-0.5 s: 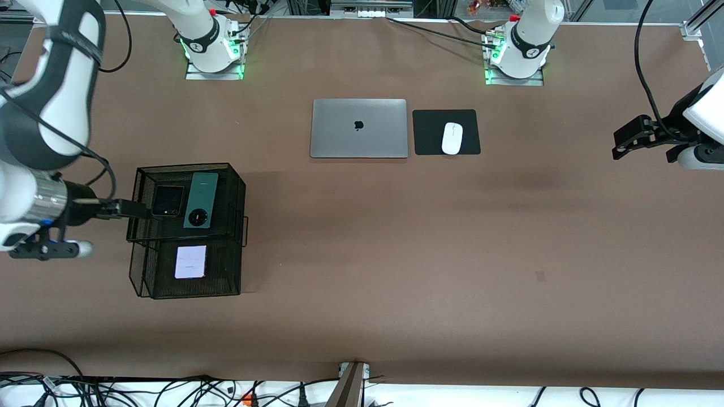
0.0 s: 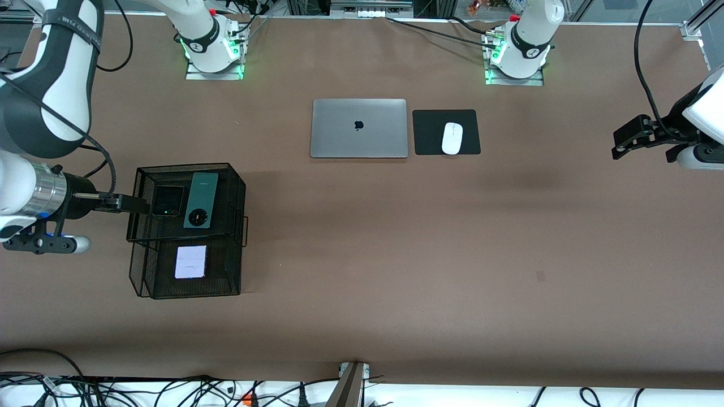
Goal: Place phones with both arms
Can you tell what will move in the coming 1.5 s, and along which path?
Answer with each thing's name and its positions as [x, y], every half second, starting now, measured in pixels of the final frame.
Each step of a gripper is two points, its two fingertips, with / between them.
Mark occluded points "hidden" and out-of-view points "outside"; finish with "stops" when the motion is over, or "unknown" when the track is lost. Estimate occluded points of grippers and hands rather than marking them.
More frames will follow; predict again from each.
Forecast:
robot's right gripper: [110, 207]/[147, 209] [87, 204]/[128, 203] [94, 187]/[133, 191] [95, 186]/[135, 190]

